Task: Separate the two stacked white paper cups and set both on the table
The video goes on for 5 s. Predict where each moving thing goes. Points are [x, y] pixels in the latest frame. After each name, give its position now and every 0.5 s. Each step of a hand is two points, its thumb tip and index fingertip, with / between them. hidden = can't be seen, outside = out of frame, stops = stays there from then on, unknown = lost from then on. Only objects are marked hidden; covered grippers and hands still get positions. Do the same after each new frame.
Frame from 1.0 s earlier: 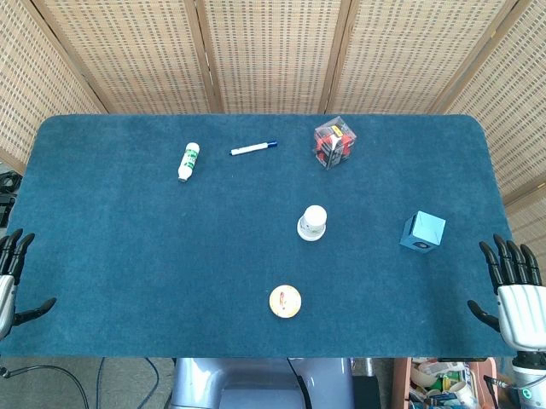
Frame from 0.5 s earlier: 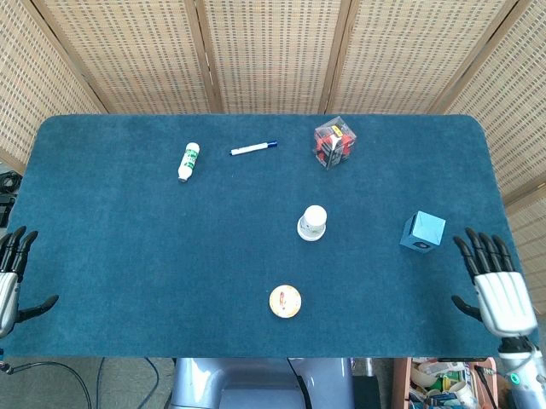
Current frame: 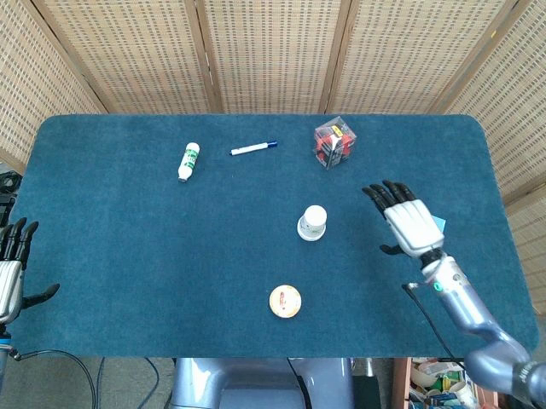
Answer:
white paper cup with green print: [312, 222] [312, 222] [312, 222] [305, 223] [293, 219] [275, 213] [262, 216] [254, 221] [254, 221] [259, 218] [281, 204]
white paper cup with blue flower: [311, 224] [311, 224] [311, 224] [304, 224] [290, 220] [272, 214] [259, 217] [250, 222] [249, 222] [242, 219] [202, 205]
left robot hand: [59, 285]/[38, 222] [61, 285]/[40, 222] [61, 283]/[41, 221] [63, 276]/[45, 214] [99, 236]/[91, 179] [160, 220]/[161, 184] [205, 217]/[208, 190] [227, 221]/[228, 201] [227, 220]/[230, 205] [220, 218]/[222, 205] [181, 210]/[183, 195]
right robot hand: [381, 247]/[363, 189] [341, 242]/[323, 193] [322, 238]/[311, 203] [313, 236]/[306, 204] [300, 230]/[300, 199] [283, 223]/[288, 194] [270, 226]/[276, 197] [261, 231]/[268, 201] [260, 231]/[266, 202] [265, 229]/[272, 200] [287, 215]/[296, 187]

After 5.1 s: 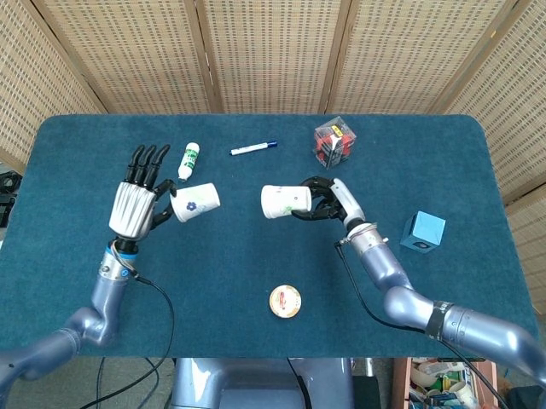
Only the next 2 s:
white paper cup with green print: [286, 201] [311, 207] [326, 216] [322, 220] [322, 222]
white paper cup with blue flower: [195, 202] [149, 212] [128, 227] [143, 219] [143, 222]
left robot hand: [173, 208]/[175, 193] [137, 210]/[145, 191] [124, 217]/[138, 186] [106, 222]/[114, 171] [78, 256]/[60, 193]
right robot hand: [292, 212]/[301, 185] [317, 219]/[321, 190] [338, 230]/[334, 194] [369, 246]/[361, 188] [424, 263]/[425, 203]

